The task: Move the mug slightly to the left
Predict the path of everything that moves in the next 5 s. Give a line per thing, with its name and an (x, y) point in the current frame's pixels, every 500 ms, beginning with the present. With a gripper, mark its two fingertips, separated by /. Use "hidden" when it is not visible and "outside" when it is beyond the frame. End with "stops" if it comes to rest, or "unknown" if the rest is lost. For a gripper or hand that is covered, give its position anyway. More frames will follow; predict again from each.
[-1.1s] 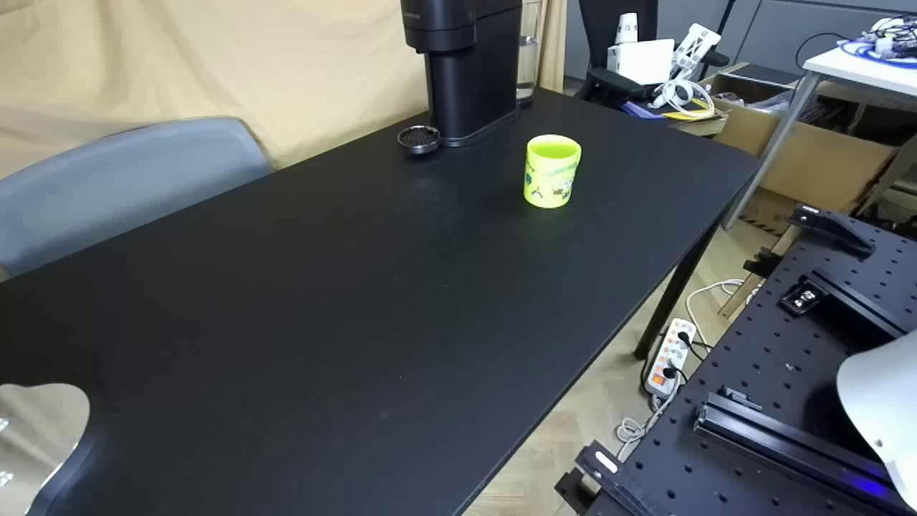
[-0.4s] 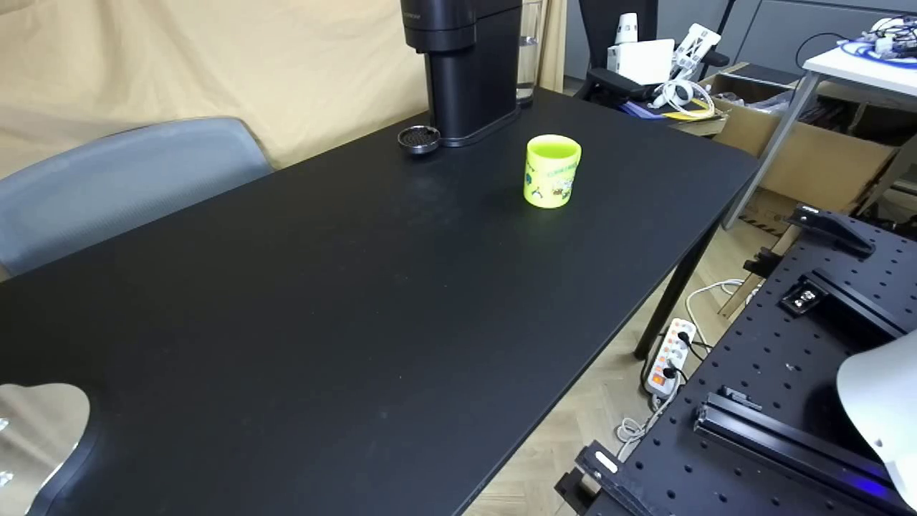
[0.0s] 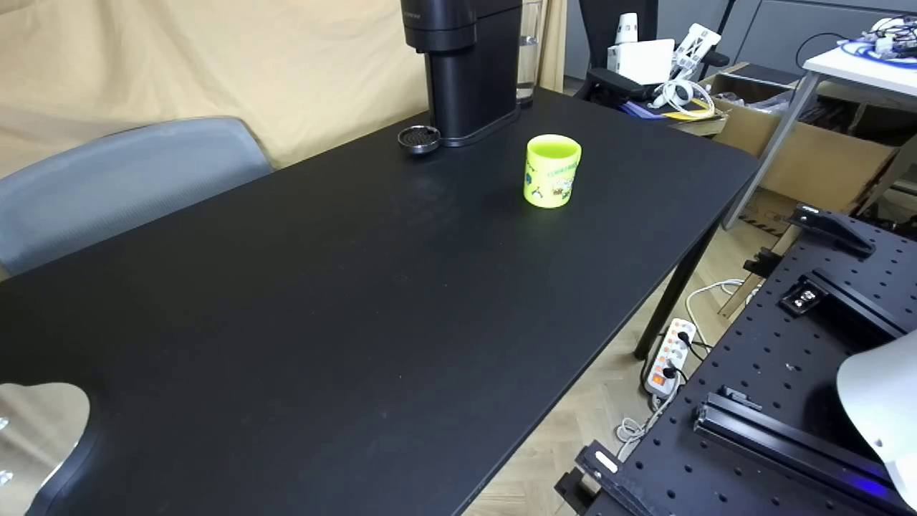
gripper: outside outside outside (607, 32)/(573, 50) (584, 83)/(555, 103) (568, 111)/(540, 133) (558, 109)/(531, 134) (556, 136)/(529, 159) (558, 160)/(538, 179) (544, 168)/(538, 174) (539, 168)/(537, 171)

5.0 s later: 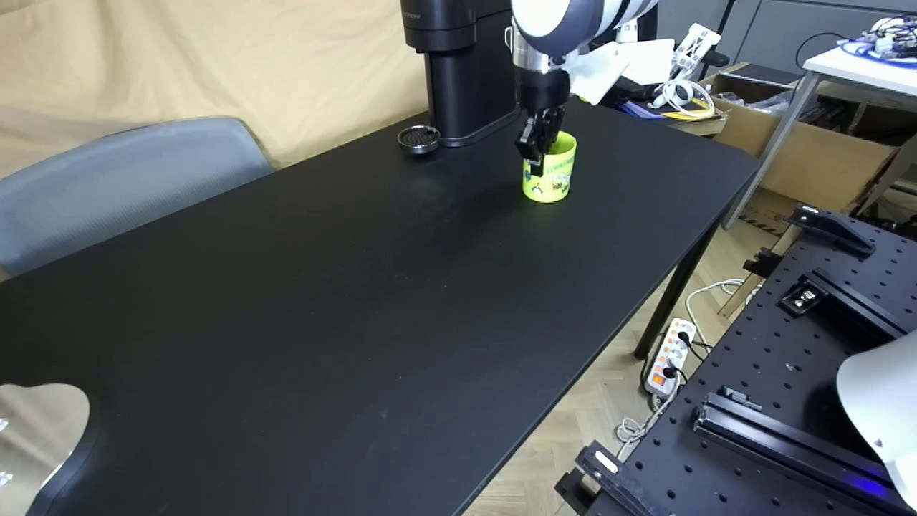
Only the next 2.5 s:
lime green patterned mug: (547, 166) (506, 173) (453, 189) (442, 186) (436, 181) (436, 181)
gripper: (539, 168)/(537, 171) (501, 177)/(499, 180) (453, 191)/(452, 194) (445, 188)/(445, 191) (438, 183)/(440, 188) (455, 167)/(455, 188)

